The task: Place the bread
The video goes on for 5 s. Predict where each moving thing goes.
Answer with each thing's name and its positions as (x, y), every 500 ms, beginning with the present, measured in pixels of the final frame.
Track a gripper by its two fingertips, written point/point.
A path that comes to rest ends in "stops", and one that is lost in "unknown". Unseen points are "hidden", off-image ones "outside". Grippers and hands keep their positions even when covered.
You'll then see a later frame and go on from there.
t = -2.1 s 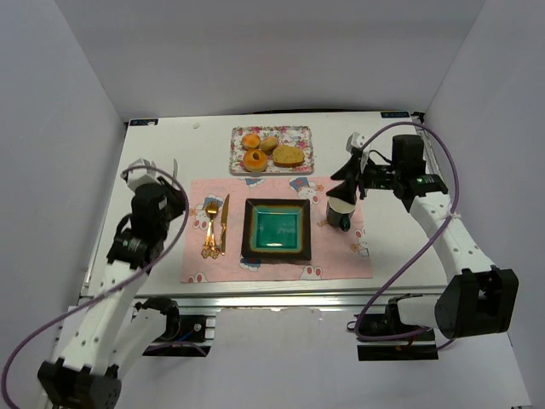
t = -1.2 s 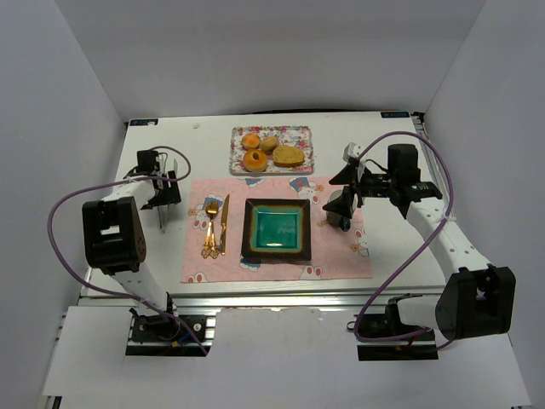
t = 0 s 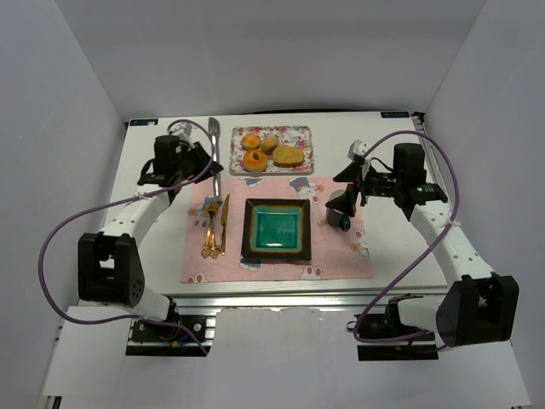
metal tongs: (215, 160) (232, 159) (231, 166) (233, 172) (236, 170) (237, 171) (235, 167) (247, 217) (250, 233) (254, 227) (254, 211)
orange bagel: (255, 160) (255, 160) (255, 160) (255, 160) (255, 160) (256, 159) (258, 150) (279, 200) (280, 218) (283, 222) (284, 223)
robot's left gripper: (216, 169)/(220, 167) (233, 166)/(241, 163) (226, 177)/(236, 173) (228, 177)/(239, 173) (229, 178)/(240, 174) (237, 177)/(239, 177) (236, 171)/(238, 170) (249, 232)/(251, 232) (250, 238)/(258, 237) (248, 234)/(257, 233) (253, 208)/(260, 206)

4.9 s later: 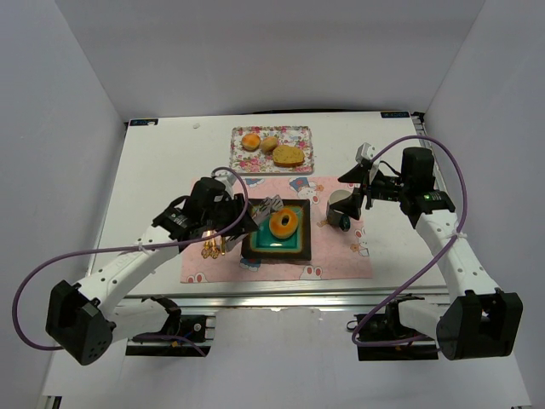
metal tongs: (255, 222) (252, 183) (257, 170) (260, 171) (263, 171) (260, 158) (238, 206) (231, 235) (230, 236) (228, 232) (226, 227)
slice of bread: (288, 156) (288, 156) (288, 156) (288, 156) (291, 155) (293, 133) (277, 180) (270, 210) (268, 211) (264, 208) (264, 209)
robot's left gripper: (247, 229)/(258, 228) (251, 188)/(258, 185) (255, 176)/(262, 171) (258, 179)/(265, 174) (264, 176)/(266, 175) (262, 162)/(264, 161) (236, 219)/(238, 218) (231, 245)/(233, 243) (232, 238)/(234, 237) (227, 240)/(235, 235) (219, 231)/(230, 224)

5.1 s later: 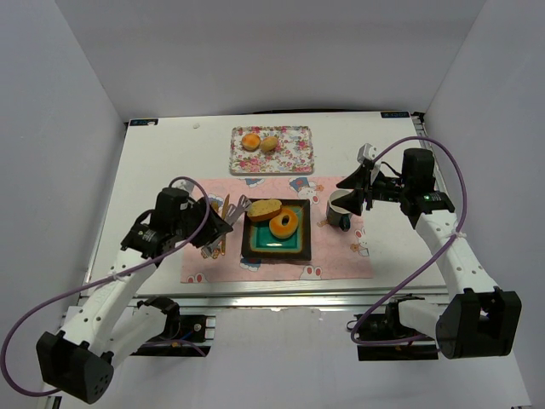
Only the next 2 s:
metal tongs: (226, 226) (202, 210) (168, 202) (164, 210) (164, 210)
robot's left gripper: (221, 235)/(232, 228) (200, 212)/(202, 212) (170, 208)/(171, 208) (155, 217)/(170, 215) (145, 211)/(170, 205)
robot's right gripper: (331, 201)/(336, 185) (331, 201)/(336, 185) (331, 204)/(336, 185) (331, 205)/(341, 182) (343, 182)/(364, 169)

